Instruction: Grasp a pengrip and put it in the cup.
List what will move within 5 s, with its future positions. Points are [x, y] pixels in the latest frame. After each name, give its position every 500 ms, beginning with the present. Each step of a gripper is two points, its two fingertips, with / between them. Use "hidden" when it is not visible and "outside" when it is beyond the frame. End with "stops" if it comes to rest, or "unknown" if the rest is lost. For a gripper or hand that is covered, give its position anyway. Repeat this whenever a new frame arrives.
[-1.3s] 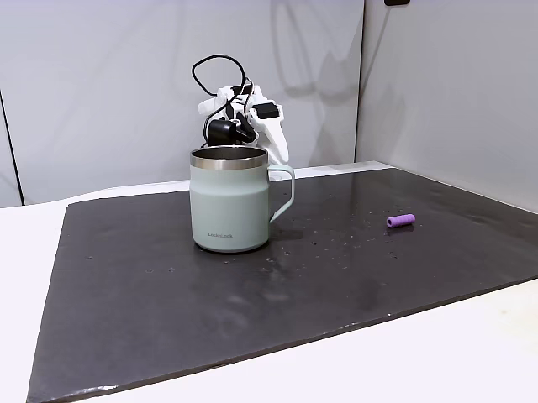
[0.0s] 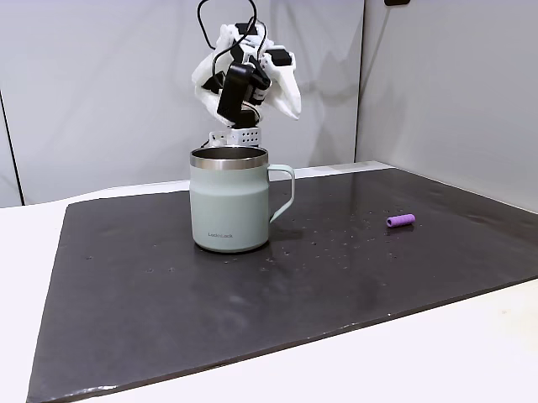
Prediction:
purple pen grip: [401, 220] [401, 220] [401, 220] [401, 220] [400, 219] [398, 219] [408, 140] [358, 86] [273, 100] [219, 117] hidden
white robot gripper: [298, 118]/[293, 118] [341, 92]/[337, 95] [400, 123]/[378, 133] [417, 195]/[387, 193] [407, 211]/[388, 207] [398, 222]/[389, 218] [407, 141]/[397, 140] [354, 87]/[345, 86] [266, 101]/[265, 101] [197, 111]/[211, 121] [176, 101]/[205, 124]

